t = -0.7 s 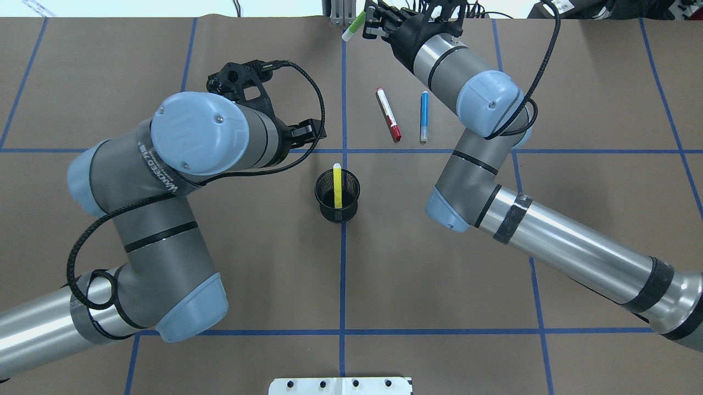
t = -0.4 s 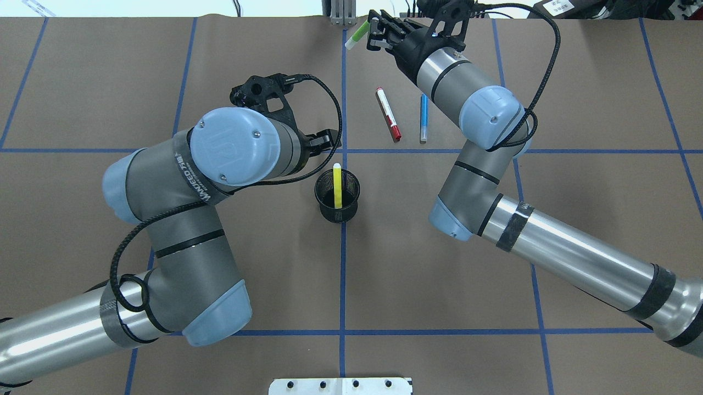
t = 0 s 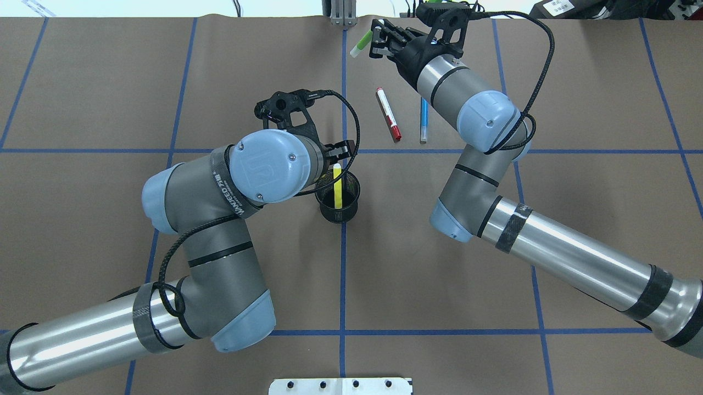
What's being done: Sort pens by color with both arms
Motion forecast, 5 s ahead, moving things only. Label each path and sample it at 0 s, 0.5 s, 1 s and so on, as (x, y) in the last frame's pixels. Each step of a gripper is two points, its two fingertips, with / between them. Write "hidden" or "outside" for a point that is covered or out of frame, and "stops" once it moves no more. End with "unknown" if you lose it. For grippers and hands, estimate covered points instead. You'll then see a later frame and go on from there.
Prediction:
green marker: (364, 42) (356, 52) (361, 89) (373, 127) stops
yellow marker: (337, 188) (337, 188) (337, 188) hidden hidden hidden (339, 190) (337, 164) (341, 110) hidden hidden
robot's left gripper: (299, 163)/(342, 151) (315, 163)/(348, 153) (324, 161)/(347, 154) (327, 168)/(348, 163) (332, 168)/(344, 165) (334, 165)/(342, 163) (332, 158)/(341, 156) (327, 129)/(337, 127) (329, 67)/(339, 64) (334, 53)/(343, 51) (339, 50)/(347, 47)
robot's right gripper: (374, 24)/(381, 23) (366, 36)/(373, 35) (355, 39)/(369, 39) (349, 38)/(384, 37) (376, 16)/(410, 17) (436, 9)/(473, 12) (473, 33)/(515, 40) (511, 75)/(559, 77) (555, 96)/(603, 94) (610, 110)/(654, 108) (676, 125)/outside

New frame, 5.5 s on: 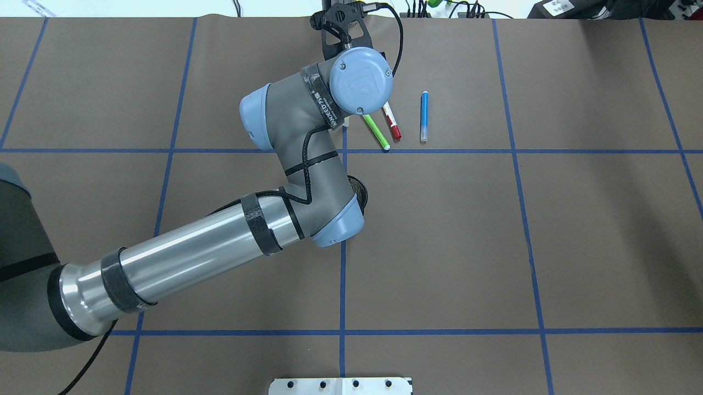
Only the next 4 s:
robot's left gripper: (342, 66)/(352, 64) (330, 71)/(369, 65) (283, 66)/(333, 63) (190, 72)/(247, 72) (79, 76)/(136, 79) (7, 80)/(63, 87) outside/(25, 102) outside outside

